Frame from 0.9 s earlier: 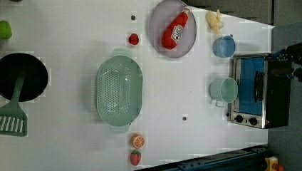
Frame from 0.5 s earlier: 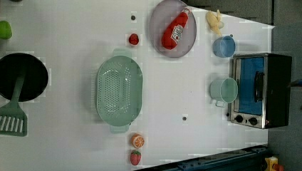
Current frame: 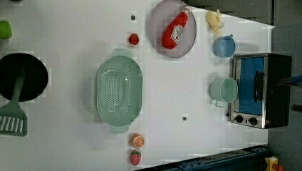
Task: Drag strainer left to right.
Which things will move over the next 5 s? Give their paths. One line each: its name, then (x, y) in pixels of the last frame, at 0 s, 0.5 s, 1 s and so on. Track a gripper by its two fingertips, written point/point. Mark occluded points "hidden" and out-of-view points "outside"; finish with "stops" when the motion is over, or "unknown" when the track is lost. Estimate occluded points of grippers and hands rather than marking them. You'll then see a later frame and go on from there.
green oval strainer: (120, 91) (120, 91) (120, 91) (120, 91) (122, 91) (131, 90) (136, 87) (152, 86) (173, 87) (187, 87) (194, 87)
black two-finger gripper: (276, 84)/(292, 107) (183, 98)/(199, 125) (134, 95)/(144, 122) (124, 85)/(128, 111) (123, 83)/(125, 106) (129, 83)/(130, 104) (136, 81)/(137, 103) (154, 80)/(156, 102) (171, 81)/(173, 102) (185, 81)/(187, 100) (195, 80)/(197, 99)

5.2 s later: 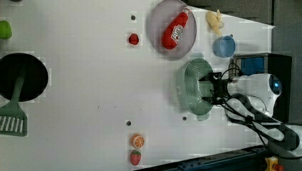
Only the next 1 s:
black two-finger gripper: (199, 80)/(201, 98) (202, 81)/(206, 99) (209, 75)/(218, 95)

